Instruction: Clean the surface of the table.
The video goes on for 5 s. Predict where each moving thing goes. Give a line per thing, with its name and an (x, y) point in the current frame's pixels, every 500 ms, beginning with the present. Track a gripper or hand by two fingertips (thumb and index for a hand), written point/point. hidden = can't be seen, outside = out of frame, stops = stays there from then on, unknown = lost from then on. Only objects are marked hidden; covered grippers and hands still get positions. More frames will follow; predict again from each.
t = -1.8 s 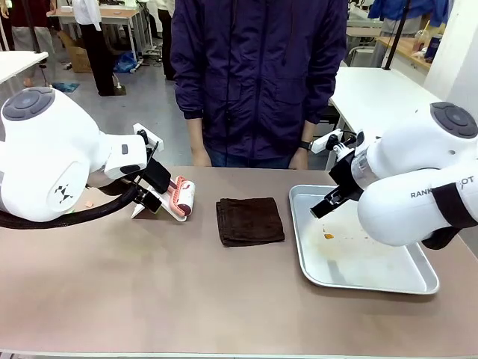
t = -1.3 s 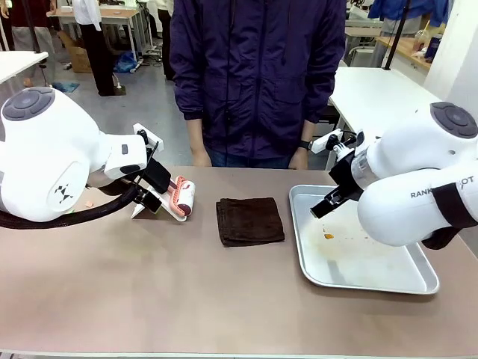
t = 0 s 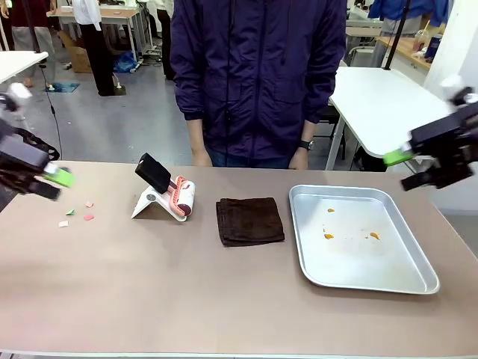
robot's left gripper: (59, 179)/(51, 194) outside outside/(3, 186) outside/(5, 184) (18, 137)/(22, 162) (100, 125)/(86, 141) (143, 140)/(117, 151) (141, 151)/(114, 164) (141, 152)/(115, 165) (150, 159)/(123, 171) (161, 162)/(134, 176)
robot's right gripper: (411, 185)/(398, 157) outside outside outside (468, 188)/(462, 156) (379, 171)/(354, 151) (318, 188)/(284, 178) (301, 207)/(267, 196) (300, 207)/(266, 197) (289, 202)/(256, 197) (278, 201)/(247, 197)

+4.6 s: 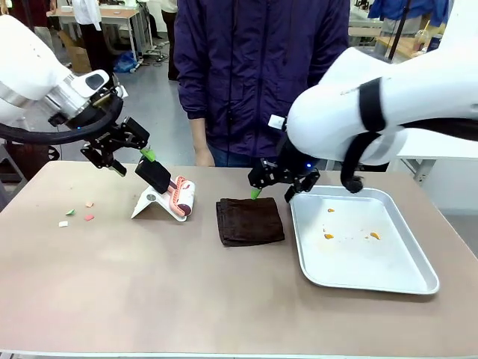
robot's left gripper: (153, 159)/(126, 172) (161, 165)/(133, 178) (160, 167)/(132, 180) (160, 166)/(131, 180) (161, 165)/(133, 179) (162, 168)/(133, 183) (161, 167)/(132, 182) (155, 174)/(150, 177) (155, 172)/(152, 174) (156, 171)/(150, 175) (154, 164)/(149, 168)
robot's right gripper: (285, 199)/(253, 195) (277, 203)/(246, 198) (275, 204)/(245, 199) (284, 211)/(252, 208) (285, 216)/(253, 214) (279, 216)/(248, 213) (276, 218)/(244, 214) (263, 220)/(255, 218) (259, 218)/(258, 218) (258, 218)/(256, 217) (255, 214)/(252, 213)

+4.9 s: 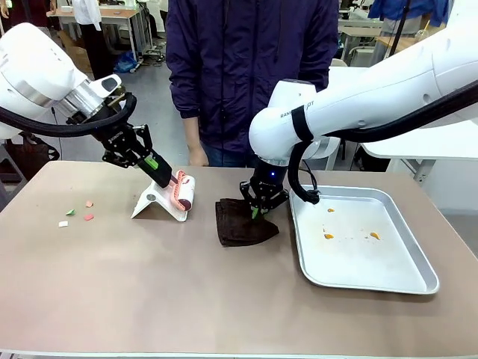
pink lint roller with black handle: (170, 181) (169, 173) (128, 167) (49, 167) (20, 182) (11, 188) stops
dark brown cloth: (244, 223) (247, 202) (272, 191) (332, 194) (395, 193) (410, 188) stops
hand on the left: (208, 167)/(203, 175) (209, 167)/(204, 175) (210, 166)/(205, 174) (211, 165)/(206, 171) (219, 165)/(214, 171) (225, 166)/(221, 171) (217, 168)/(213, 174) (211, 168)/(206, 175) (140, 119)/(120, 124) (137, 124)/(112, 133) (136, 130)/(107, 142)
hand on the right: outside outside outside (287, 168)/(292, 174) (296, 168)/(301, 175) (305, 169)/(309, 176) (294, 171)/(299, 179) (289, 172)/(294, 180) stops
robot's left gripper: (155, 166)/(149, 170) (150, 160)/(146, 165) (104, 150)/(101, 156) (13, 160)/(13, 168) outside outside stops
robot's right gripper: (257, 216)/(254, 216) (248, 188)/(246, 186) (274, 166)/(273, 163) (343, 172)/(344, 169) (420, 173)/(421, 170) (426, 172)/(428, 169) stops

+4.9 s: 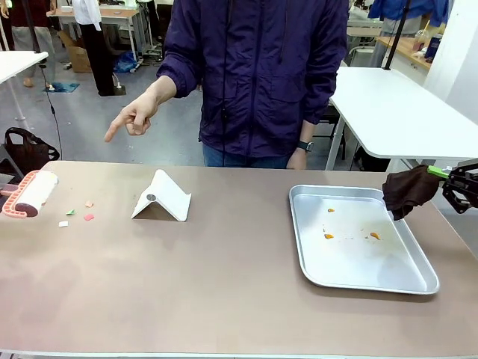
pink lint roller with black handle: (12, 190) (5, 191) (22, 195) (39, 198) (55, 201) (53, 195) (50, 189) (49, 185) hidden hidden hidden
pink paper scrap: (89, 217) (89, 217) (89, 217) (89, 217) (89, 217) (88, 208) (88, 200) (87, 193) hidden hidden hidden
hand on the left: (135, 129)/(106, 141) (138, 134)/(110, 147) (154, 134)/(137, 145) (169, 134)/(164, 144) (184, 135)/(191, 142) (187, 147)/(190, 155) (189, 160)/(188, 168) (193, 170)/(188, 178) (199, 170)/(195, 178) (206, 170)/(201, 179) (207, 171)/(203, 179)
robot's left gripper: outside outside outside (1, 202)/outside (26, 200)/(22, 205) (41, 199)/(37, 204) (45, 200)/(42, 205) outside outside outside outside

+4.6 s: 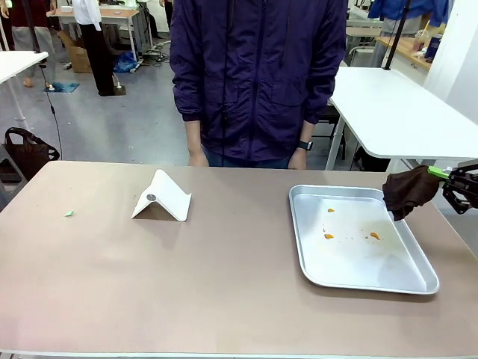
pink lint roller with black handle: hidden hidden (7, 193) (24, 203) (35, 207) (48, 204) (66, 200) (40, 194) (7, 192) (3, 196) (3, 197)
green paper scrap: (69, 213) (69, 213) (69, 213) (69, 213) hidden hidden (102, 209) hidden hidden hidden hidden
peach paper scrap: hidden hidden hidden hidden hidden hidden (105, 195) (77, 184) (18, 186) (10, 189) (11, 191)
pink paper scrap: hidden hidden (40, 196) (59, 206) hidden hidden hidden (58, 200) hidden hidden hidden
hand on the left: (207, 171)/(202, 179) (207, 171)/(203, 179) (208, 171)/(203, 179) (209, 171)/(205, 179) (211, 170)/(207, 179) (213, 170)/(209, 178) (214, 170)/(210, 179) (214, 170)/(209, 178) (210, 169)/(206, 176) (210, 166)/(206, 172) (211, 165)/(206, 170)
robot's left gripper: outside outside outside outside (0, 208)/outside (19, 205)/(15, 211) (41, 200)/(38, 205) outside outside outside outside

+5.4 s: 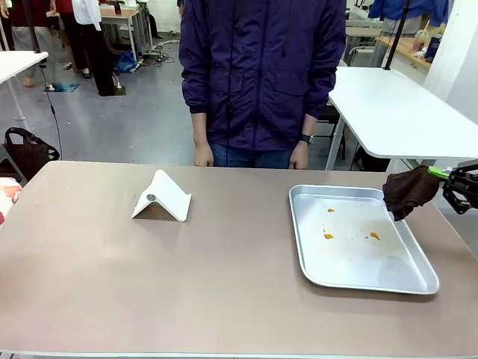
dark brown cloth: (409, 190) (406, 185) (396, 211) (401, 230) (385, 233) (378, 233) (359, 232) (333, 234) (332, 234) (351, 226) (354, 217)
robot's right gripper: (426, 173)/(427, 171) (416, 168)/(416, 166) (403, 196)/(402, 194) (409, 214)/(407, 213) (382, 226)/(380, 225) (369, 232)/(367, 232) (348, 232)/(346, 231) (314, 232)/(312, 232) (321, 233)/(319, 232) (344, 224)/(342, 223) (358, 219)/(357, 218)

